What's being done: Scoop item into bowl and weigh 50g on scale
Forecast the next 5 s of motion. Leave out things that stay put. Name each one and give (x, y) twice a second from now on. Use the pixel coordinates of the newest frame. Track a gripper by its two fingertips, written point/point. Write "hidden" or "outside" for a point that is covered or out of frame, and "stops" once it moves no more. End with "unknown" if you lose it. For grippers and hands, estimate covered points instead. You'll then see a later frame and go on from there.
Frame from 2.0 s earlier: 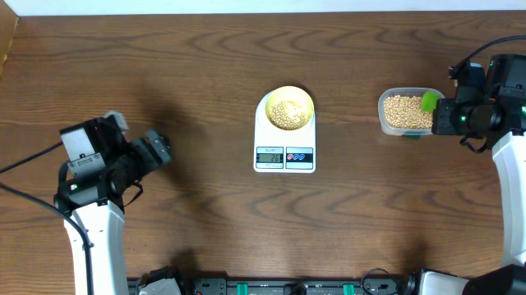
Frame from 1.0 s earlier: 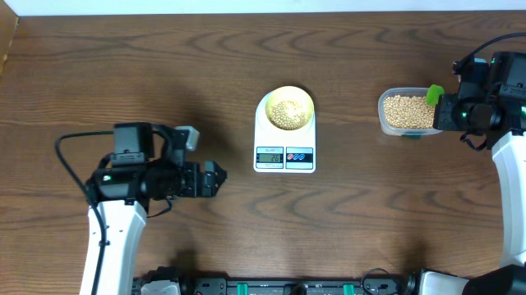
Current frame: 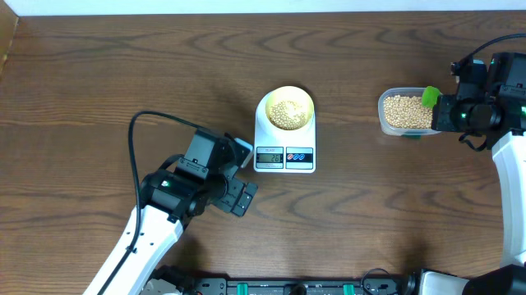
green plastic scoop: (433, 102) (431, 102) (431, 102) (431, 102) (430, 103) (430, 108) (428, 112) (422, 112) (416, 113) stops
robot's left gripper: (215, 172)/(251, 192) (218, 160)/(254, 179) (216, 161)/(252, 179) (219, 160)/(254, 178) (215, 159)/(250, 177) stops
robot's right gripper: (436, 109)/(436, 109) (434, 109)/(434, 109) (434, 109)/(434, 109) (434, 109)/(434, 109) (434, 110)/(434, 110) (439, 114)/(439, 114) (432, 119)/(432, 119) (426, 118)/(426, 118) (414, 119)/(414, 119) (413, 116)/(413, 116) (416, 121)/(416, 121)

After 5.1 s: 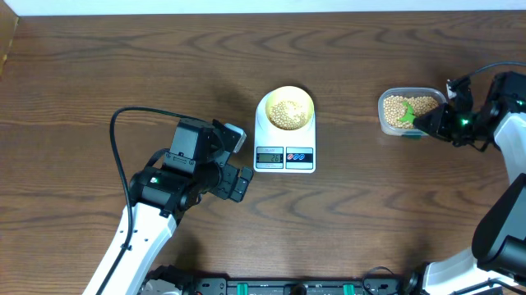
green plastic scoop: (413, 115) (417, 114) (432, 116) (434, 121) (432, 119) (419, 113) (392, 104) (365, 95) (339, 95) (315, 97) (316, 95)
robot's right gripper: (416, 122)/(416, 122) (426, 121)/(426, 121) (442, 122)/(442, 122) (442, 133)/(442, 133) (443, 128)/(443, 128) (434, 122)/(434, 122) (418, 118)/(418, 118) (379, 103)/(379, 103) (341, 100)/(341, 100) (328, 103)/(328, 103) (329, 101)/(329, 101)

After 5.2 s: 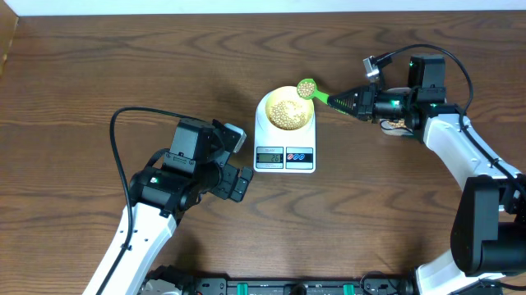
green plastic scoop: (316, 94) (312, 96) (307, 97) (303, 98) (303, 101) (299, 105) (298, 104) (297, 103) (297, 96) (298, 88) (294, 84)
robot's right gripper: (330, 100)/(330, 100) (323, 103)/(323, 103) (322, 103)/(322, 103) (315, 102)/(315, 102) (314, 110)/(314, 110) (316, 114)/(316, 114) (311, 113)/(311, 113) (307, 113)/(307, 113) (306, 104)/(306, 104) (311, 99)/(311, 99) (306, 96)/(306, 96)

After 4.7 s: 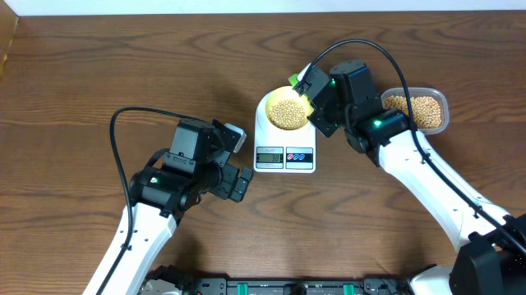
green plastic scoop: (298, 85) (292, 84) (347, 61) (376, 69) (406, 78) (419, 84) (421, 97) (423, 110) (416, 111) (407, 113) (407, 115)
robot's right gripper: (312, 99)/(312, 99) (303, 94)/(303, 94) (358, 76)/(358, 76) (414, 89)/(414, 89) (419, 91)/(419, 91) (421, 93)/(421, 93) (425, 104)/(425, 104) (425, 120)/(425, 120) (418, 119)/(418, 119) (404, 120)/(404, 120) (408, 120)/(408, 120)

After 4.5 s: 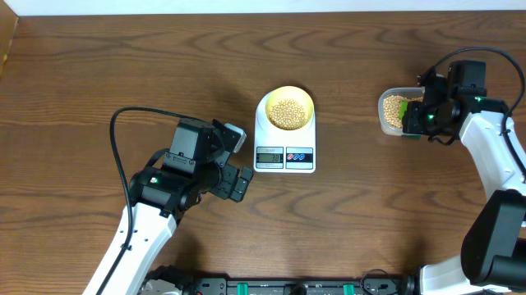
green plastic scoop: (407, 113) (407, 115) (408, 117) (411, 116) (415, 113) (418, 111) (422, 109) (418, 105) (397, 100) (376, 96) (351, 89)
robot's right gripper: (404, 120)/(404, 120) (408, 120)/(408, 120) (409, 123)/(409, 123) (415, 122)/(415, 122) (421, 121)/(421, 121) (428, 117)/(428, 117) (430, 117)/(430, 117) (436, 115)/(436, 115) (423, 113)/(423, 113) (391, 106)/(391, 106) (361, 96)/(361, 96)

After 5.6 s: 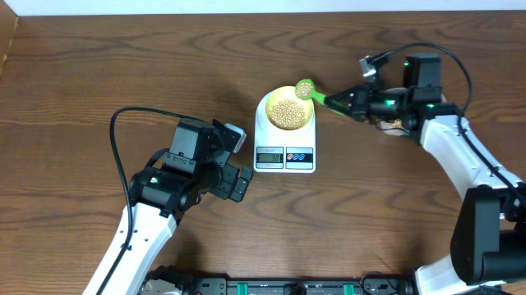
green plastic scoop: (315, 95) (300, 99) (298, 100) (295, 102) (298, 103) (300, 105) (303, 101) stops
robot's right gripper: (325, 101)/(325, 101) (312, 106)/(312, 106) (312, 105)/(312, 105) (307, 108)/(307, 108) (310, 110)/(310, 110) (311, 112)/(311, 112) (313, 108)/(313, 108) stops

